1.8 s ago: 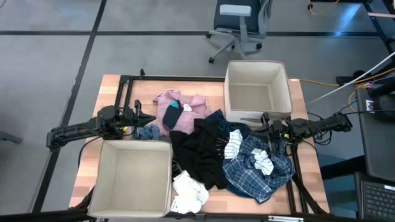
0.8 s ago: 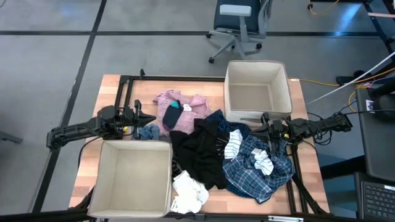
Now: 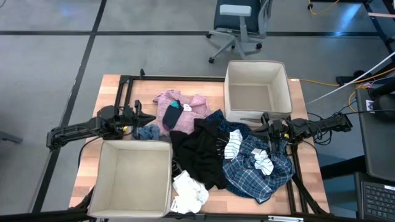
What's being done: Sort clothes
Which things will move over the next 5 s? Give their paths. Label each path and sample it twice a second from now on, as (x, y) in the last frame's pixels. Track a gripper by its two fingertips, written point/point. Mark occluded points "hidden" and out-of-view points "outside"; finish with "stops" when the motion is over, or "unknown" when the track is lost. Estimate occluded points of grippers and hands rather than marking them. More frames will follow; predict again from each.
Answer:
striped white sock: (233, 144) (233, 144) (233, 144) (233, 144) (233, 144) (233, 144) (233, 144) (233, 143) (241, 124) (251, 100) (258, 83)
robot's left gripper: (156, 118)/(156, 118) (155, 117)/(155, 117) (147, 111)/(147, 111) (155, 105)/(155, 105) (162, 105)/(162, 105) stops
robot's right gripper: (249, 133)/(248, 133) (249, 131)/(249, 130) (256, 125)/(255, 124) (247, 124)/(247, 123) (238, 141)/(237, 134) (234, 156)/(231, 145) (231, 154)/(230, 149) (232, 149)/(231, 148) (236, 134)/(236, 133) (255, 91)/(255, 90) (259, 79)/(260, 78)

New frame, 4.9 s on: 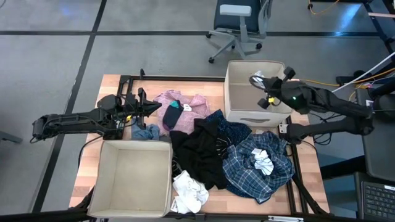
striped white sock: (259, 81) (253, 90) (247, 98) (244, 101) stops
striped white sock: (263, 162) (263, 162) (263, 162) (263, 162) (263, 162) (263, 162) (263, 162) (263, 162) (257, 148) (252, 115) (254, 87)
robot's right gripper: (260, 79)/(261, 78) (256, 82)/(256, 82) (254, 85)/(256, 83) (252, 96)/(256, 89) (251, 131)/(252, 122) (257, 158)/(257, 149) (262, 163)/(263, 154) (263, 158)/(263, 156) (256, 151)/(256, 149) (256, 101)/(257, 99) (259, 79)/(260, 78)

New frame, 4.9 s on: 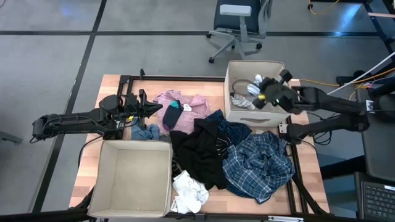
striped white sock: (256, 86) (247, 90) (239, 99) (239, 99) (239, 99) (239, 99) (239, 99) (239, 99) (239, 99) hidden (239, 99)
white sock: (186, 186) (186, 186) (186, 186) (186, 186) (186, 186) (185, 186) (185, 186) (185, 185) (194, 162) (225, 113) (249, 83)
robot's right gripper: (260, 80)/(261, 79) (254, 82)/(261, 74) (239, 108)/(242, 95) (219, 155)/(216, 141) (202, 187)/(200, 173) (187, 198)/(185, 184) (185, 189)/(185, 181) (186, 183)/(186, 182) (199, 156)/(199, 155) (230, 104)/(231, 103) (258, 75)/(258, 74)

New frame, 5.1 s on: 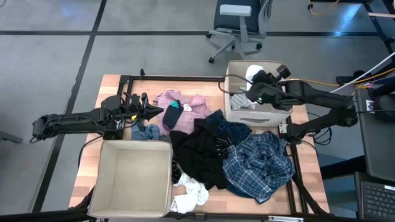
white sock: (254, 78) (251, 93) (249, 99) stops
white sock: (187, 202) (187, 202) (187, 202) (187, 202) (187, 202) (187, 202) (188, 201) (189, 196) (193, 180) (194, 166) (194, 157)
white sock: (194, 187) (194, 187) (194, 187) (194, 187) (194, 187) (194, 187) (194, 187) (193, 186) (196, 173) (203, 162) (208, 155)
robot's right gripper: (260, 74)/(260, 74) (254, 81)/(258, 79) (228, 104)/(235, 94) (203, 157)/(203, 144) (193, 191)/(191, 177) (193, 195)/(190, 183) (194, 188)/(194, 186) (195, 185)/(195, 185) (199, 173)/(199, 172) (206, 144)/(207, 142) (199, 166)/(200, 153)

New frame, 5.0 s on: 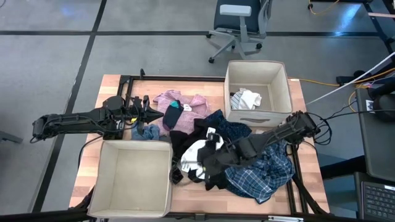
white sock: (194, 156) (195, 154) (195, 154) (210, 131) (227, 106) (239, 92) (246, 92) (254, 91) (257, 92) stops
robot's right gripper: (197, 168)/(198, 154) (190, 171)/(190, 161) (193, 160)/(193, 160) (207, 134)/(207, 133) (235, 87)/(236, 87) (260, 75)/(260, 75) (272, 82)/(272, 82) (280, 76)/(281, 76) (274, 75)/(275, 75) (260, 86)/(267, 81) (229, 114)/(232, 104)

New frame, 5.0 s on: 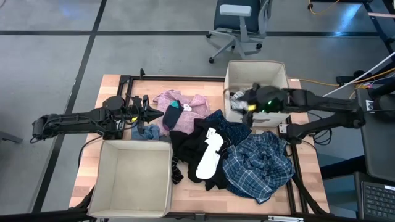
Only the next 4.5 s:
white sock: (210, 155) (210, 155) (210, 155) (210, 153) (221, 122) (242, 88) (248, 81) (250, 94) (252, 96) (254, 98)
robot's right gripper: (231, 111)/(234, 102) (217, 144)/(217, 133) (214, 146)/(214, 138) (216, 137)/(216, 136) (229, 112)/(230, 111) (254, 78)/(255, 77) (258, 77)/(259, 76) (256, 83)/(257, 82) (251, 85)/(259, 79) (238, 83)/(246, 74)

